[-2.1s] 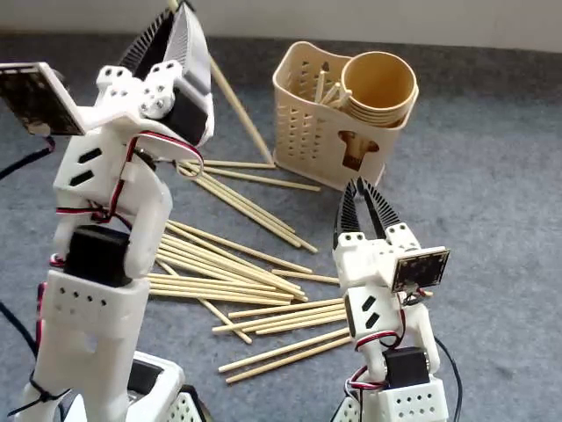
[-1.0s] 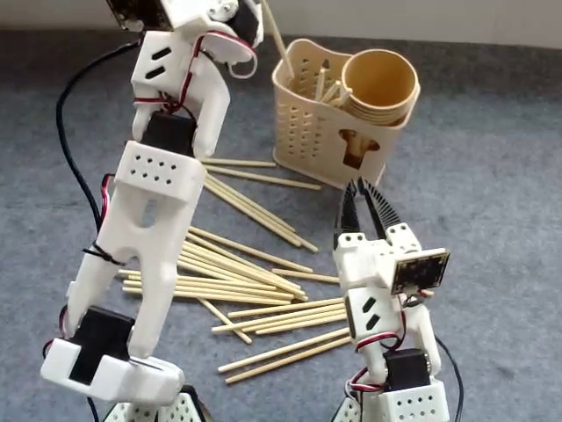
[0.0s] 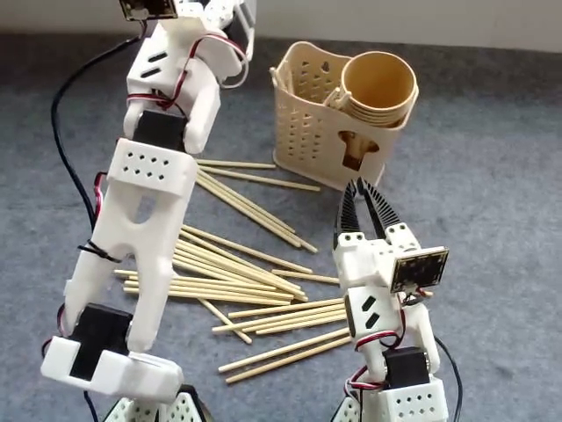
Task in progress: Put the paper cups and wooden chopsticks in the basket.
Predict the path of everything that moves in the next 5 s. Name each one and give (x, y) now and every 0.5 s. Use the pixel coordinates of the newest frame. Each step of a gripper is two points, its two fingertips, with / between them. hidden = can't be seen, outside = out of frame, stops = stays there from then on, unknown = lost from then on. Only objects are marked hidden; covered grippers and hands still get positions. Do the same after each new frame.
wooden chopstick: (239, 246) (239, 246) (239, 246) (239, 246) (239, 246) (236, 249) (233, 252) stops
left gripper: (207, 0)/(246, 0) (149, 101)/(186, 98) (142, 185)/(176, 189) (159, 205)/(192, 212) (176, 226)/(208, 235) (179, 234)/(210, 242) (180, 238)/(208, 245) (181, 240)/(207, 246) (186, 229)/(206, 234) (180, 210)/(195, 216) (192, 221)/(204, 238)

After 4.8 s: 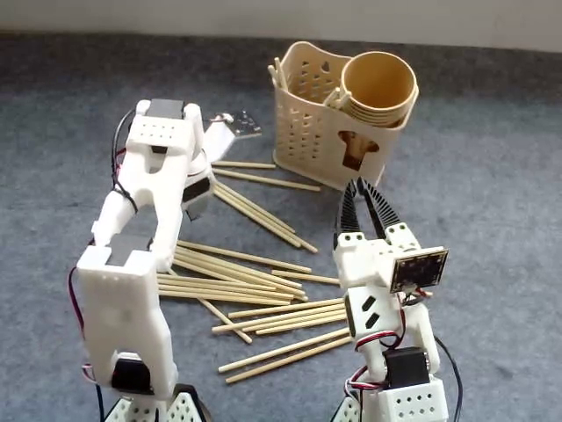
wooden chopstick: (232, 254) (234, 255) (238, 249) (237, 248) (237, 248) (237, 242) (232, 216) (230, 159) (229, 102) (247, 74) (279, 66)
wooden chopstick: (239, 207) (239, 207) (239, 207) (239, 207) (239, 207) (236, 203) (222, 189) stops
wooden chopstick: (254, 211) (254, 211) (254, 211) (254, 211) (254, 211) (255, 206) (261, 185) stops
wooden chopstick: (235, 194) (235, 194) (235, 194) (235, 194) (235, 194) (235, 191) (235, 179) stops
left gripper: (179, 206)/(192, 221) (211, 244)/(220, 263) (213, 240)/(222, 262) (213, 237)/(221, 258) (213, 235)/(220, 254) (217, 236)/(222, 250) (216, 219)/(219, 227) (220, 164)/(225, 169) (223, 108)/(230, 111) (243, 69)/(251, 70) (273, 41)/(281, 41)

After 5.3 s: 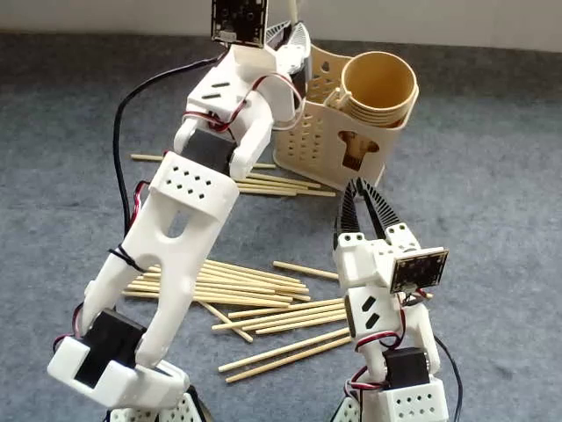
wooden chopstick: (299, 62) (298, 82) (297, 102) (297, 110) stops
wooden chopstick: (223, 266) (223, 266) (223, 266) (223, 266) (223, 266) (223, 266) (224, 263) (225, 258) stops
left gripper: (291, 24)/(299, 23) (268, 56)/(284, 59) (245, 89)/(269, 95) (219, 137)/(243, 150) (198, 190)/(215, 210) (192, 237)/(206, 255) (197, 263)/(211, 282) (202, 256)/(214, 276) (203, 247)/(215, 266) (205, 238)/(216, 255) (203, 238)/(214, 256)

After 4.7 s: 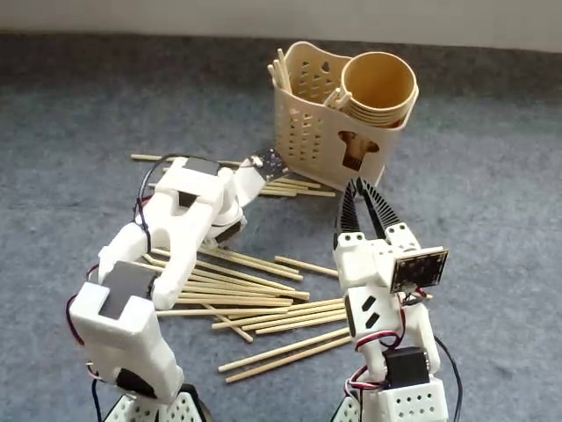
wooden chopstick: (224, 252) (223, 259) (223, 258) (223, 264) (224, 270) (224, 275) (224, 275) (224, 275) (225, 267) (227, 260) (231, 252)
left gripper: (205, 234)/(217, 251) (202, 241)/(212, 259) (198, 251)/(210, 269) (198, 254)/(210, 273) (198, 258)/(210, 277) (198, 261)/(210, 280) (198, 258)/(209, 277) (194, 262)/(206, 280) (193, 260)/(206, 278) (193, 258)/(205, 275) (199, 254)/(208, 268)

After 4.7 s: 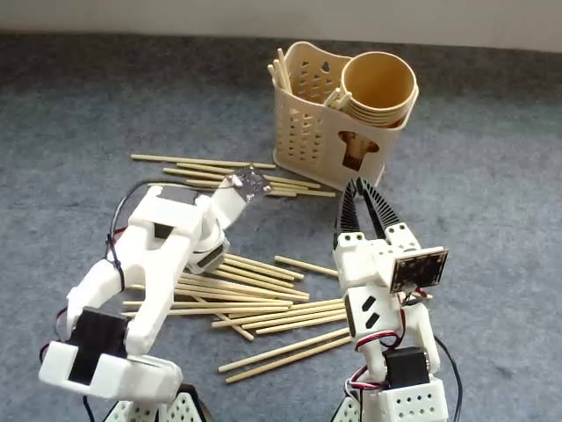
wooden chopstick: (227, 257) (233, 249) (236, 233) (231, 185) (226, 138) (241, 92) (284, 69) (306, 86) (308, 118) (308, 125) (308, 125)
left gripper: (192, 257)/(205, 274) (203, 252)/(211, 265) (212, 241)/(216, 248) (211, 200)/(217, 205) (211, 159)/(218, 162) (227, 81)/(236, 82) (271, 36)/(280, 37) (290, 56)/(306, 59) (284, 92)/(311, 98) (250, 171)/(277, 181) (219, 240)/(241, 255)

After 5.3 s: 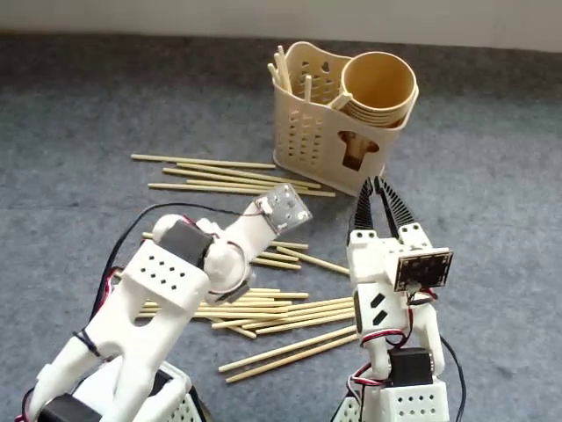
wooden chopstick: (354, 273) (354, 273) (354, 273) (354, 273) (354, 273) (354, 273) (355, 267) (360, 240) (362, 231) stops
wooden chopstick: (292, 314) (292, 314) (292, 314) (291, 310) (289, 305) (288, 303) (283, 297) (268, 273) (254, 272) stops
left gripper: (209, 277)/(226, 297) (201, 306)/(215, 327) (199, 314)/(212, 336) (198, 317)/(210, 337) (200, 317)/(211, 335) (201, 320)/(209, 334) (198, 320)/(204, 333) (184, 309)/(191, 321) (178, 302)/(188, 320) (190, 305)/(202, 325) (198, 307)/(210, 327)

